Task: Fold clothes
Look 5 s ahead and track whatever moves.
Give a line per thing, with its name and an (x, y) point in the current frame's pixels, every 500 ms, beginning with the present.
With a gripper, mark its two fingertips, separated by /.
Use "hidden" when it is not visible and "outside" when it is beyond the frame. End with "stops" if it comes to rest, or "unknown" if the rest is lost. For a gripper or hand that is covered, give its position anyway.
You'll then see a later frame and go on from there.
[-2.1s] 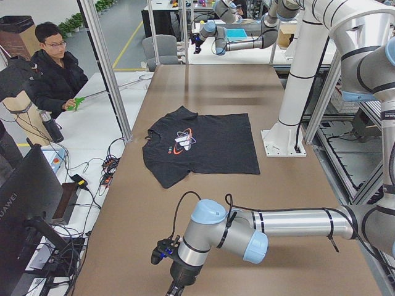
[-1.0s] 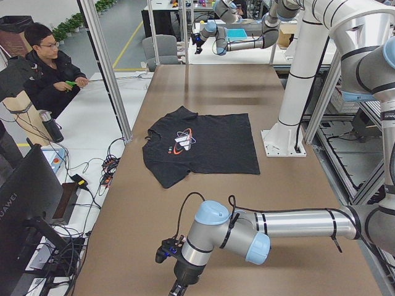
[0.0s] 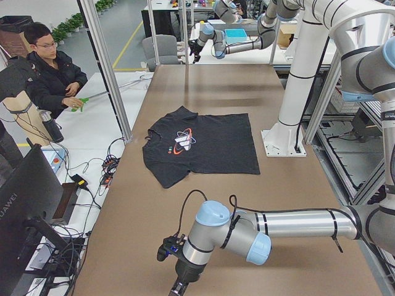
left gripper: (169, 295)/(172, 295) (168, 295)/(170, 295) (167, 295)/(169, 295) (166, 295)/(168, 295) (165, 295)/(167, 294) (164, 295)/(167, 293) (164, 295)/(167, 293) (165, 295)/(167, 293) (165, 293)/(168, 291) (167, 289)/(169, 286) (168, 285)/(169, 281)
right gripper: (193, 64)/(195, 62) (189, 77)/(191, 75) (185, 90)/(187, 89) (181, 103)/(183, 102) (181, 106)/(183, 105) (182, 108)/(183, 107) (184, 109)/(185, 109) (185, 111)/(186, 110) (185, 114)/(186, 113) (183, 117)/(185, 117) (182, 121)/(183, 120)

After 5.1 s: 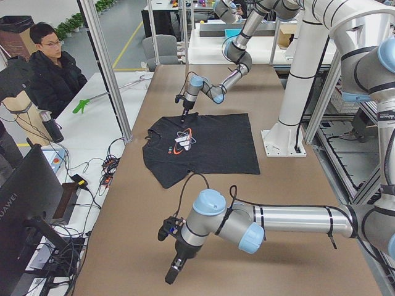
left gripper: (168, 284)/(170, 280) (165, 222)/(167, 219) (166, 192)/(167, 189) (160, 191)/(161, 188) (158, 190)/(158, 187) (160, 190)/(160, 187) (160, 190)/(160, 188) (161, 179)/(162, 177) (163, 159)/(164, 157) (166, 155)/(167, 153) (170, 153)/(170, 151)

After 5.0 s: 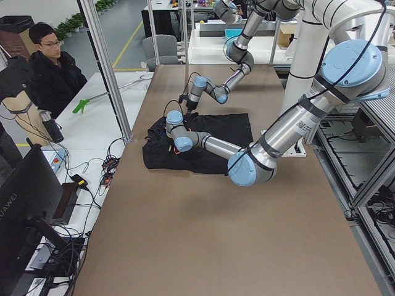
left gripper: (170, 153)/(170, 150) (178, 152)/(179, 149) (188, 151)/(188, 148) (202, 153)/(201, 150) (216, 156)/(215, 153) (218, 157)/(216, 154) (219, 156)/(217, 153) (220, 155)/(217, 153) (221, 156)/(219, 154) (233, 163)/(231, 160) (245, 169)/(243, 166)
right gripper: (184, 123)/(186, 122) (186, 123)/(187, 122) (188, 123)/(190, 121) (204, 119)/(205, 117) (219, 114)/(220, 113) (229, 113)/(231, 112) (237, 114)/(239, 113) (245, 115)/(246, 114) (246, 115)/(247, 114) (247, 112)/(248, 112) (248, 111)/(249, 110)

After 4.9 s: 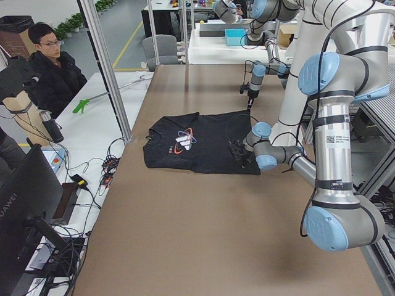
left gripper: (243, 168)/(241, 165) (251, 174)/(249, 170) (259, 179)/(257, 176) (261, 177)/(259, 174) (262, 176)/(260, 173) (262, 176)/(260, 173) (261, 176)/(260, 173) (260, 173)/(259, 172) (257, 168)/(257, 167) (255, 163)/(254, 161) (234, 160)/(233, 159)
right gripper: (248, 110)/(249, 110) (248, 112)/(250, 111) (249, 113)/(250, 112) (249, 113)/(250, 112) (249, 113)/(250, 112) (249, 113)/(250, 112) (249, 113)/(250, 112) (249, 113)/(250, 112) (248, 111)/(250, 110) (248, 109)/(249, 108) (230, 104)/(231, 103)

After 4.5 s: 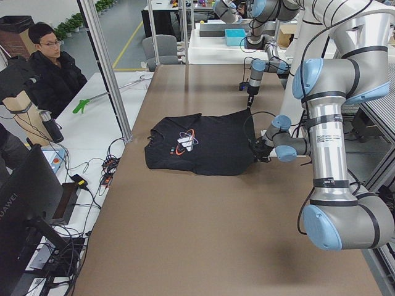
black printed T-shirt: (202, 143) (196, 143) (189, 142) (184, 142) (182, 141) (181, 141) (180, 142) stops
left gripper: (255, 162)/(254, 161) (232, 160)/(231, 159) (209, 158)/(208, 157) (194, 156)/(192, 155) (192, 154)/(191, 153) (189, 155)/(188, 153) (186, 157)/(184, 156) (177, 160)/(176, 159) (166, 163)/(165, 162) (163, 165)/(162, 163) (160, 167)/(159, 165)
right gripper: (248, 109)/(249, 108) (228, 103)/(230, 103) (209, 98)/(210, 98) (194, 95)/(196, 94) (189, 94)/(190, 93) (185, 93)/(186, 92) (182, 93)/(183, 92) (178, 96)/(180, 96) (174, 101)/(176, 101) (173, 103)/(174, 102) (172, 104)/(173, 104)

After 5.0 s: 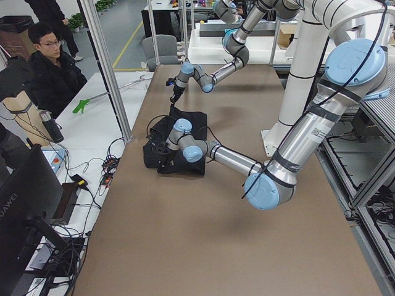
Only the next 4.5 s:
black printed T-shirt: (178, 142) (178, 143) (178, 143) (178, 144) (178, 144) (178, 144) (178, 144) (188, 142) (201, 139) (214, 137)
left gripper: (160, 167)/(159, 165) (160, 166)/(158, 164) (161, 166)/(158, 162) (161, 165)/(158, 161) (161, 164)/(158, 160) (161, 163)/(158, 160) (161, 163)/(158, 160) (162, 163)/(159, 159) stops
right gripper: (172, 104)/(173, 104) (176, 105)/(177, 104) (180, 106)/(181, 105) (183, 107)/(185, 106) (200, 113)/(202, 111) (204, 114)/(206, 113) (206, 115)/(207, 114) (220, 114)/(221, 113) (237, 112)/(239, 110) (254, 110)/(257, 108)

